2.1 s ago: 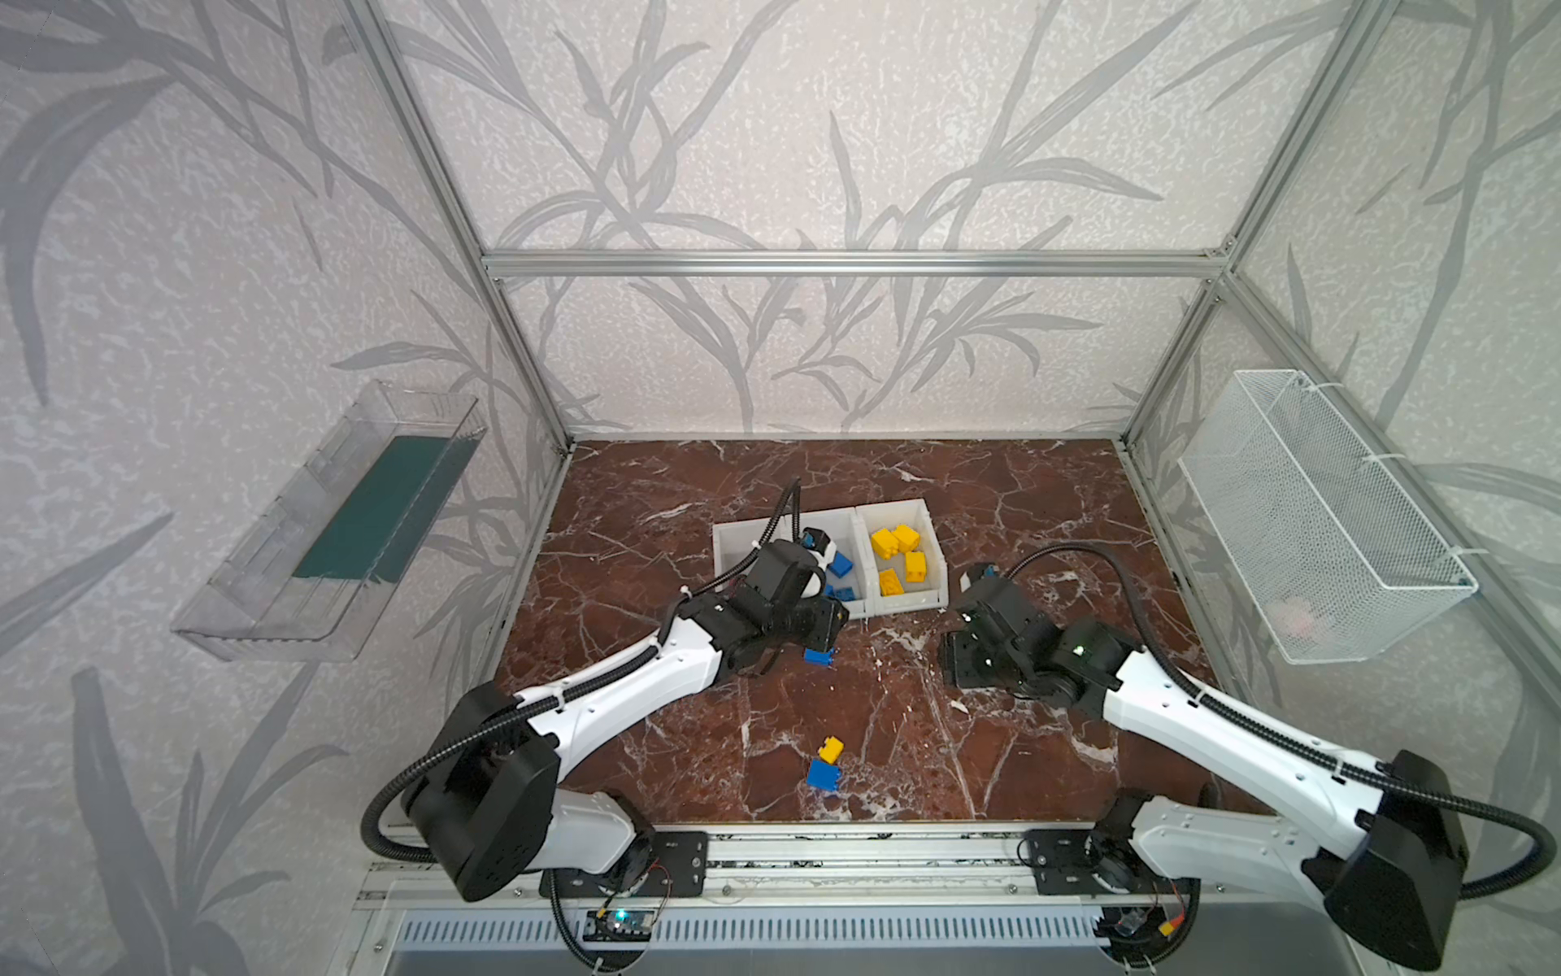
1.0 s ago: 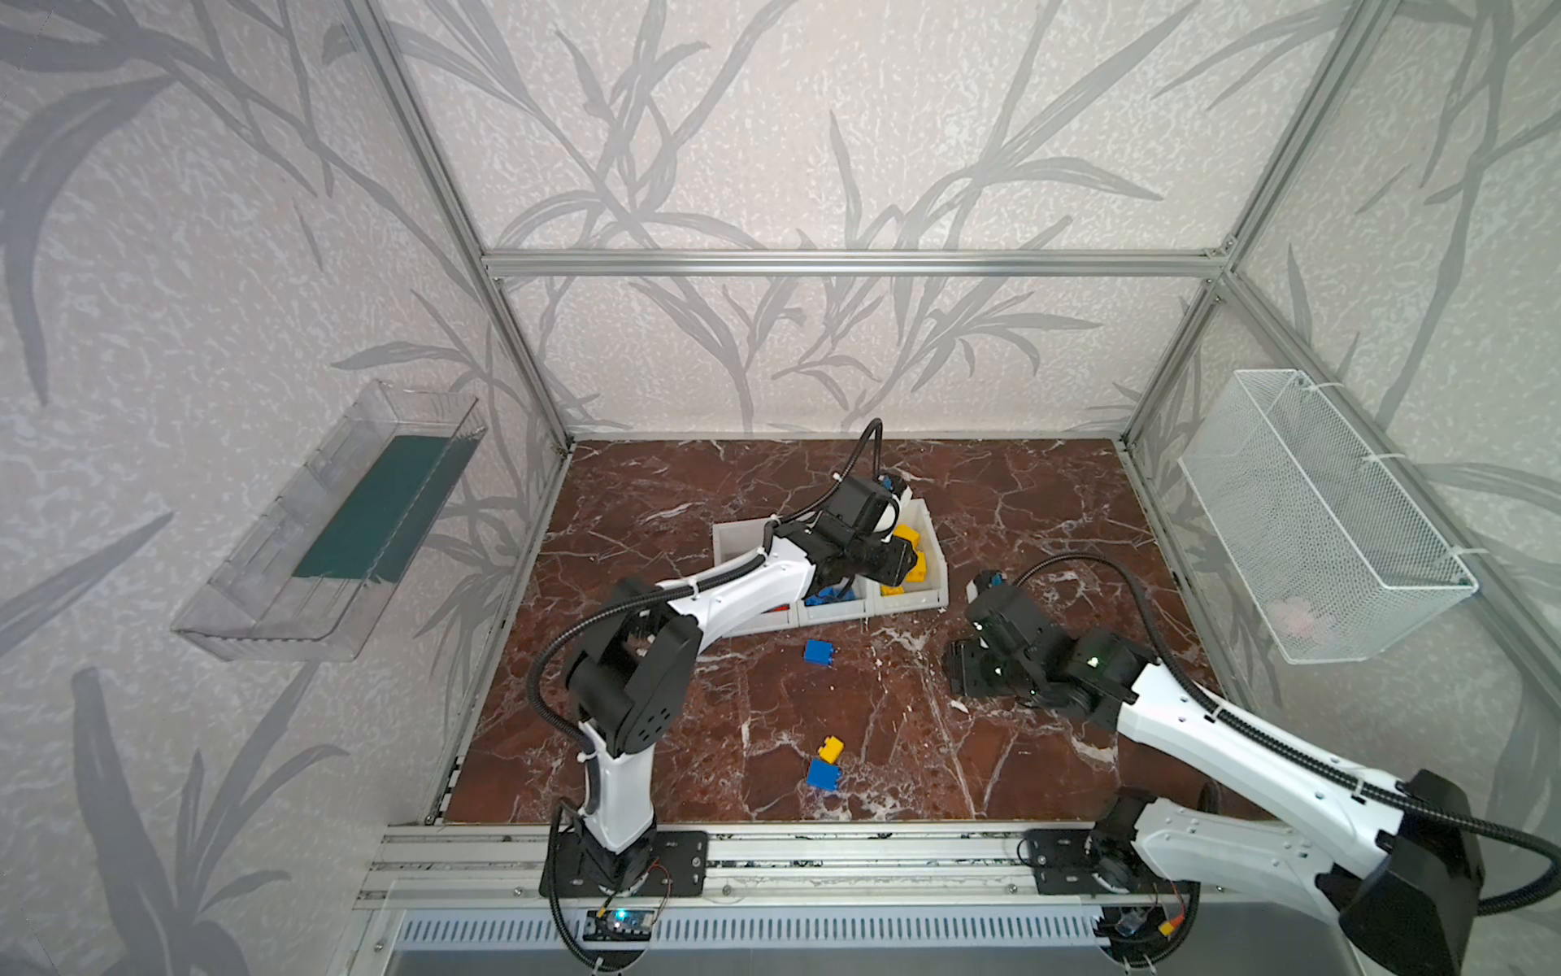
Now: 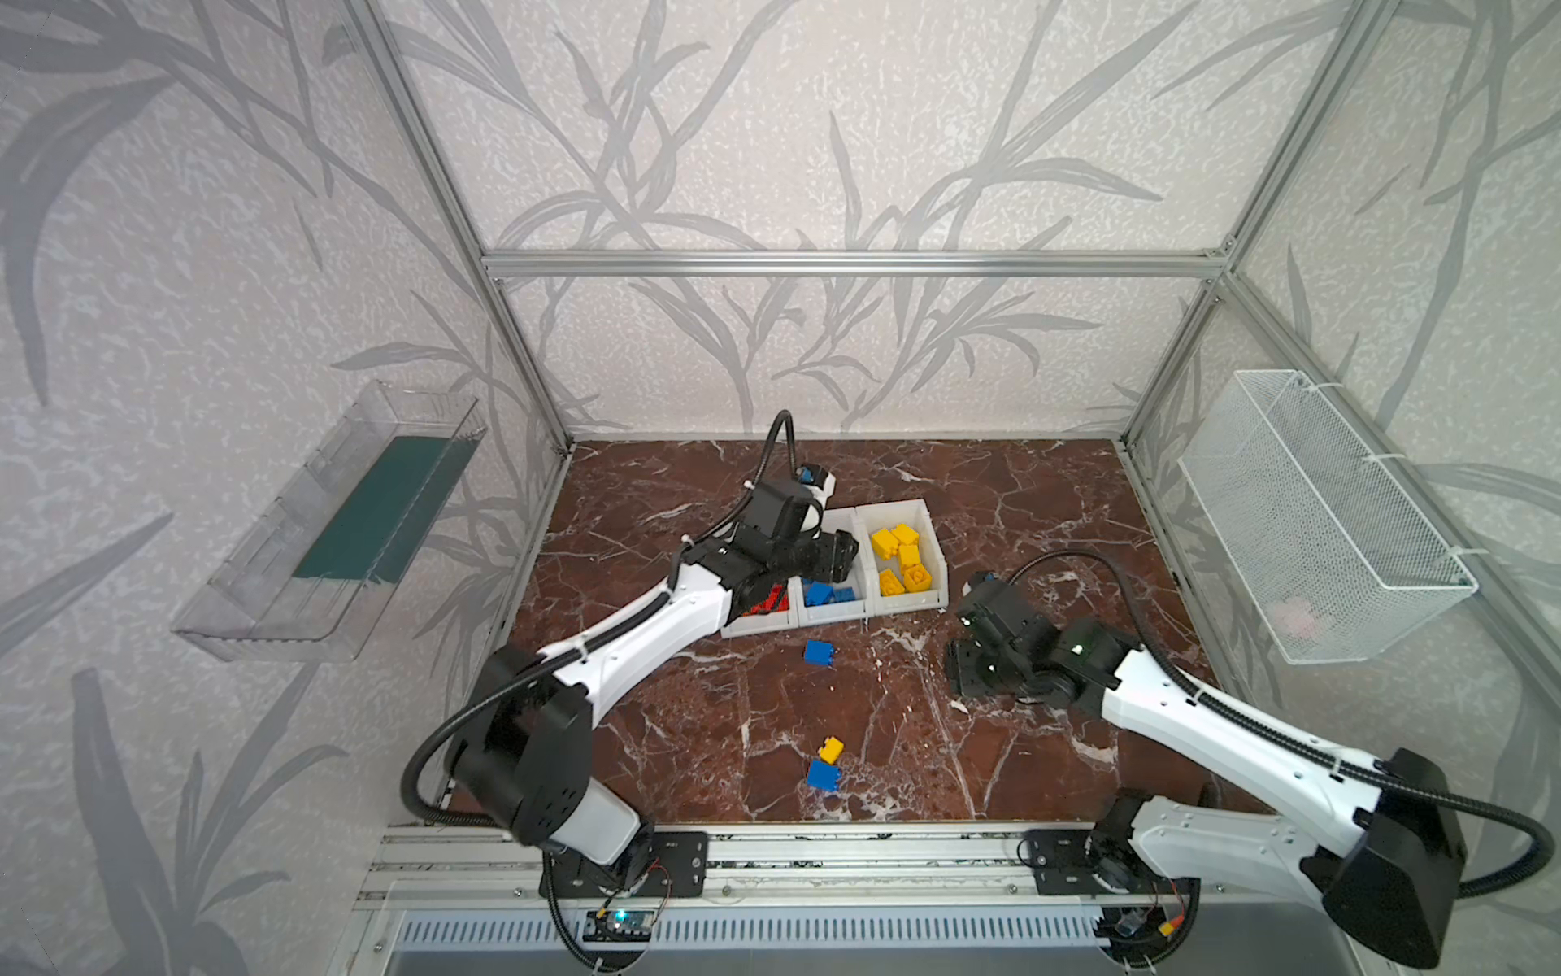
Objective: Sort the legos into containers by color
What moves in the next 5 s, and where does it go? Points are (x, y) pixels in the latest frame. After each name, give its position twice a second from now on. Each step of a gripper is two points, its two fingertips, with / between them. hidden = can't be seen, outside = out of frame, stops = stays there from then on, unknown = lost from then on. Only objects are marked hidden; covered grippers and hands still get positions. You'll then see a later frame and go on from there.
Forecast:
blue lego brick: (817, 651) (817, 651) hidden hidden hidden hidden hidden hidden hidden hidden (832, 549)
robot's left gripper: (820, 538)/(858, 548) (731, 594)/(775, 597) (701, 630)/(746, 628) (703, 635)/(747, 633) (707, 639)/(752, 637) (708, 640)/(753, 639) (707, 639)/(751, 637) (706, 642)/(750, 640) (705, 642)/(749, 639) (707, 646)/(751, 644) (742, 671)/(784, 678)
robot's right gripper: (945, 667)/(986, 664) (874, 659)/(912, 648) (801, 658)/(841, 644) (796, 653)/(837, 645) (807, 659)/(845, 653) (809, 655)/(834, 652) (834, 668)/(860, 663) (817, 573)/(843, 567) (816, 559)/(850, 552) (829, 558)/(865, 552) (931, 628)/(971, 627)

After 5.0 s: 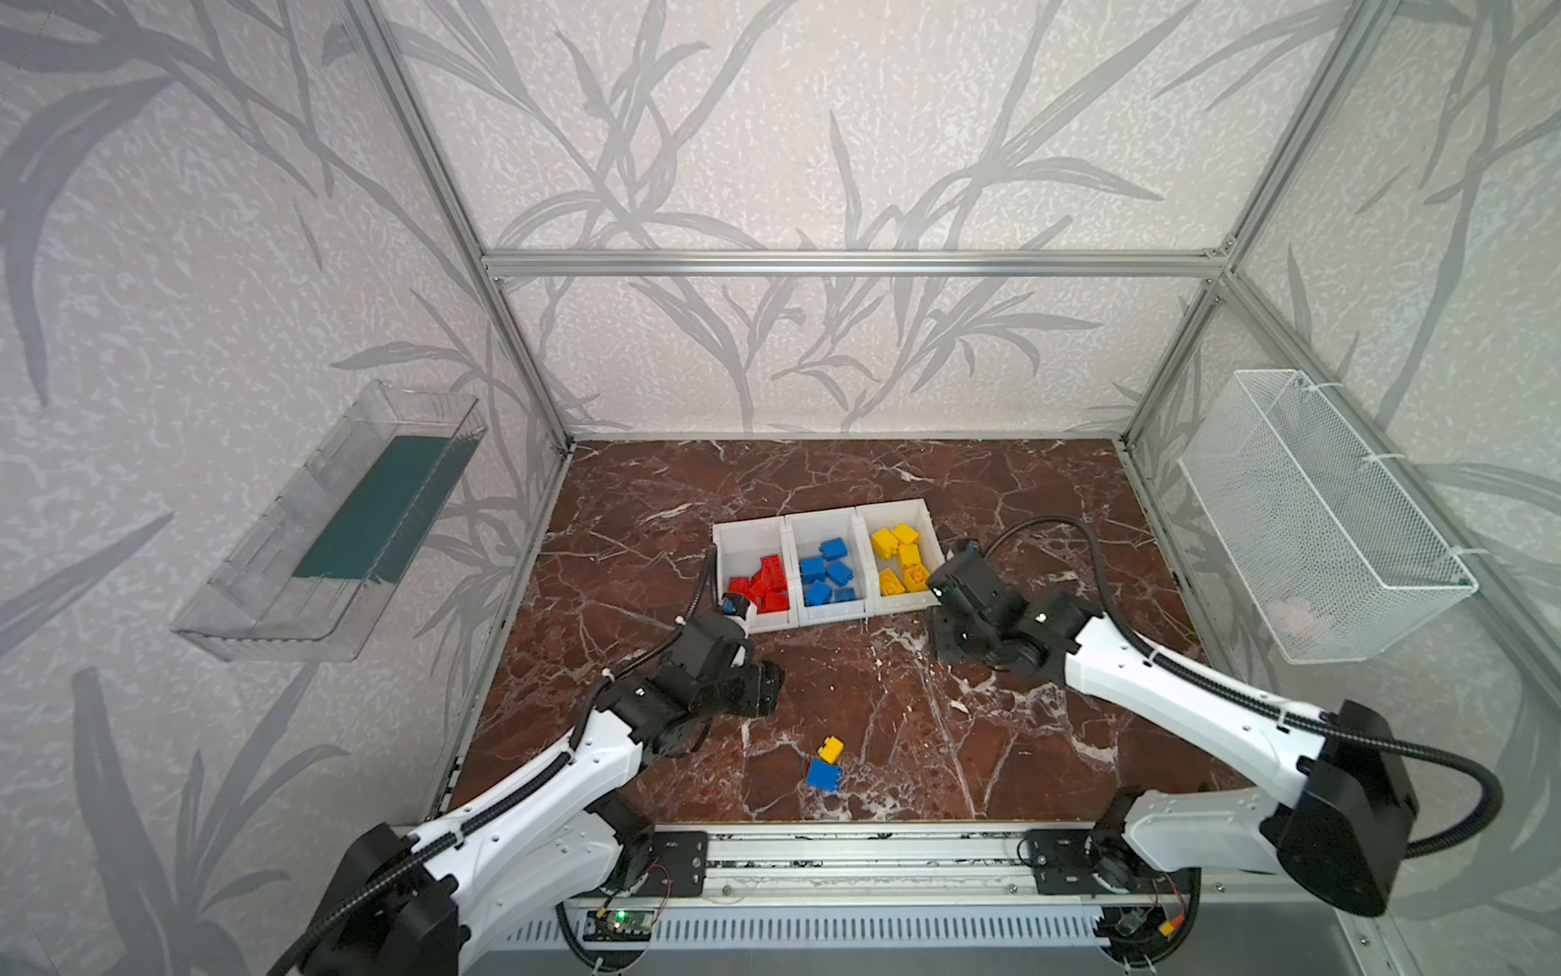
small yellow lego brick: (832, 749) (832, 749) hidden hidden hidden hidden hidden hidden (907, 554) stops
robot's left gripper: (742, 671)/(784, 678) (796, 720)/(831, 741) (825, 740)/(849, 759) (827, 740)/(842, 752) (829, 726)/(842, 736) (869, 606)/(883, 613) (893, 544)/(908, 551) (880, 535)/(911, 546) (834, 521)/(869, 529) (748, 538)/(789, 540) (670, 586)/(714, 578)
robot's right gripper: (931, 628)/(971, 627) (959, 652)/(1000, 657) (957, 655)/(997, 662) (959, 658)/(999, 666) (961, 656)/(1001, 665) (975, 652)/(1014, 661) (968, 664)/(1007, 672) (969, 667)/(1008, 673) (961, 679)/(1000, 681) (868, 744)/(898, 717) (809, 791)/(828, 754)

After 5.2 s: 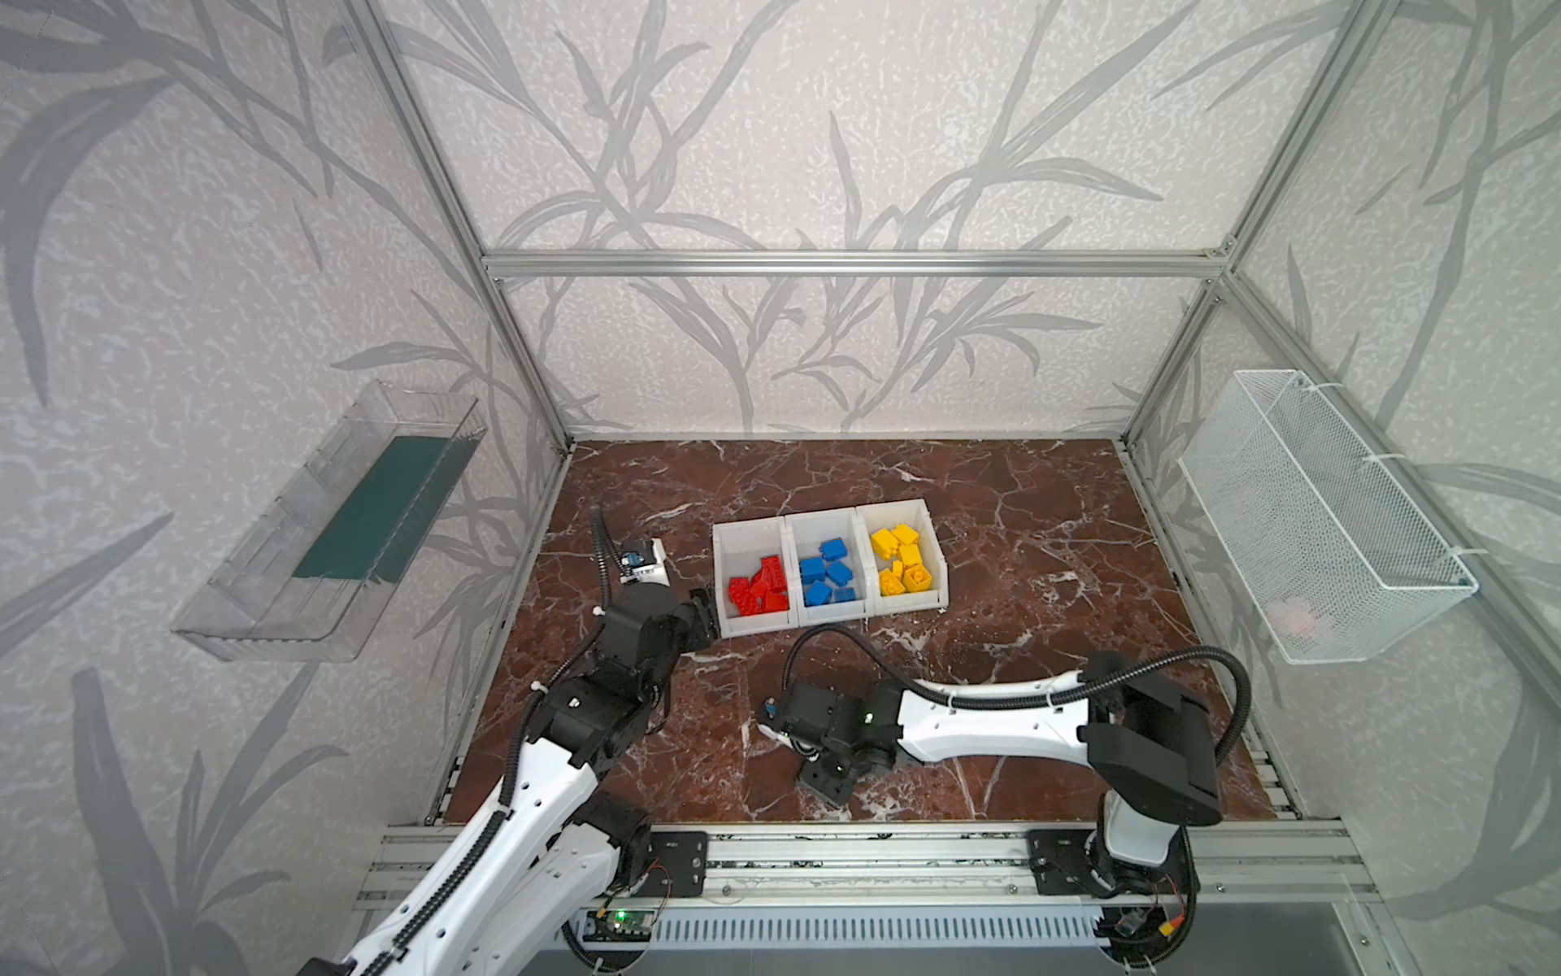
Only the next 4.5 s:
robot's left gripper: (665, 594)/(708, 585) (663, 605)/(707, 595) (661, 613)/(704, 603) (657, 616)/(701, 605) (632, 597)/(686, 585) (618, 592)/(673, 584) (608, 584)/(662, 574) (604, 573)/(663, 562) stops
robot's right gripper: (808, 792)/(825, 757) (820, 781)/(829, 760) (803, 607)/(817, 593) (821, 565)/(852, 546) (886, 544)/(931, 525) (1007, 595)/(1071, 589) (1010, 588)/(1069, 586) (1009, 574)/(1069, 573) (1009, 574)/(1069, 573) (1010, 588)/(1069, 586)

